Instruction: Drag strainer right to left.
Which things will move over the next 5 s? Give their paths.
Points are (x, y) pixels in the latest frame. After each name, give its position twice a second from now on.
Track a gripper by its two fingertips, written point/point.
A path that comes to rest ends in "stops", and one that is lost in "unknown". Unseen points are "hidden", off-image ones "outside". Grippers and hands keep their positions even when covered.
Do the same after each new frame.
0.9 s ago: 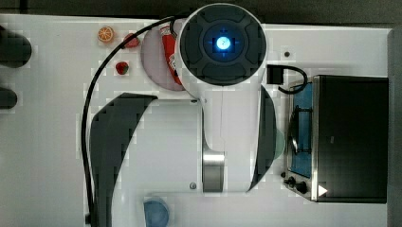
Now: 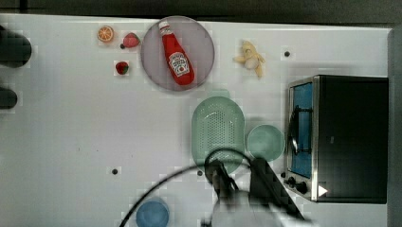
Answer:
green oval strainer: (218, 135) (218, 135) (218, 135) (218, 135) (209, 135) (198, 134) (183, 134) (160, 135) (137, 135) (121, 134) (106, 132)
gripper: (243, 210)/(218, 170) (215, 176)/(205, 147) (206, 148)/(198, 121) (203, 150)/(201, 124) (190, 149)/(187, 124) (181, 146)/(179, 121) (163, 146)/(163, 120) (143, 151)/(142, 126) (121, 146)/(121, 121) (99, 147)/(99, 122) (86, 142)/(88, 118)

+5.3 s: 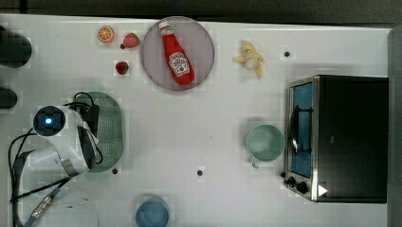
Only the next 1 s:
gripper: (82, 143)/(85, 117) (73, 144)/(74, 119) (77, 148)/(72, 121)

